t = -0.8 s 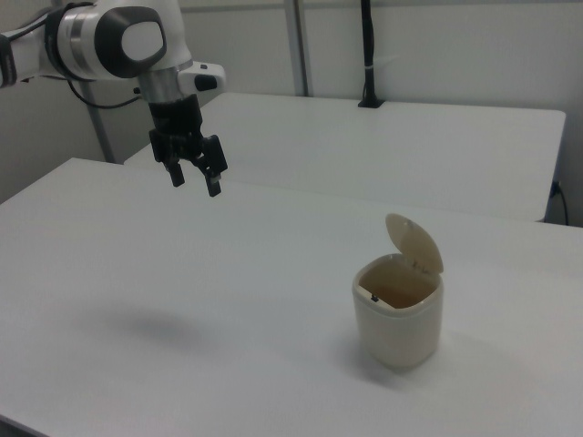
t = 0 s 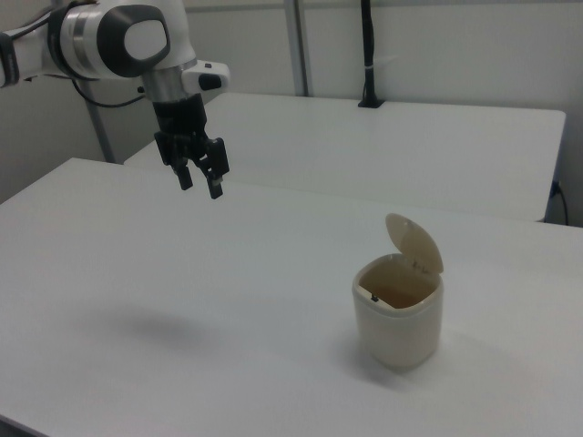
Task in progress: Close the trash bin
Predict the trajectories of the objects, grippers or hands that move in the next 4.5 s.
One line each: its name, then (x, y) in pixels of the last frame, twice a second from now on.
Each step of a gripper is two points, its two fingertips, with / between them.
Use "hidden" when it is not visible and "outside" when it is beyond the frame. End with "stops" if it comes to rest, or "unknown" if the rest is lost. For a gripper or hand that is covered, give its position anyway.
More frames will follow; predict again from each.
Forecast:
cream trash bin lid: (414, 243) (414, 243) (414, 243) (414, 243) (414, 243) (412, 248) (404, 267) (397, 282) stops
gripper: (217, 196)/(188, 188) (252, 199)/(249, 198) (341, 224)/(340, 223) (357, 206)/(357, 205) (411, 177)/(410, 176) (416, 214)/(416, 214) (398, 256)/(398, 256) (395, 287)/(395, 286) (395, 288)/(395, 288) (356, 246)/(339, 235)

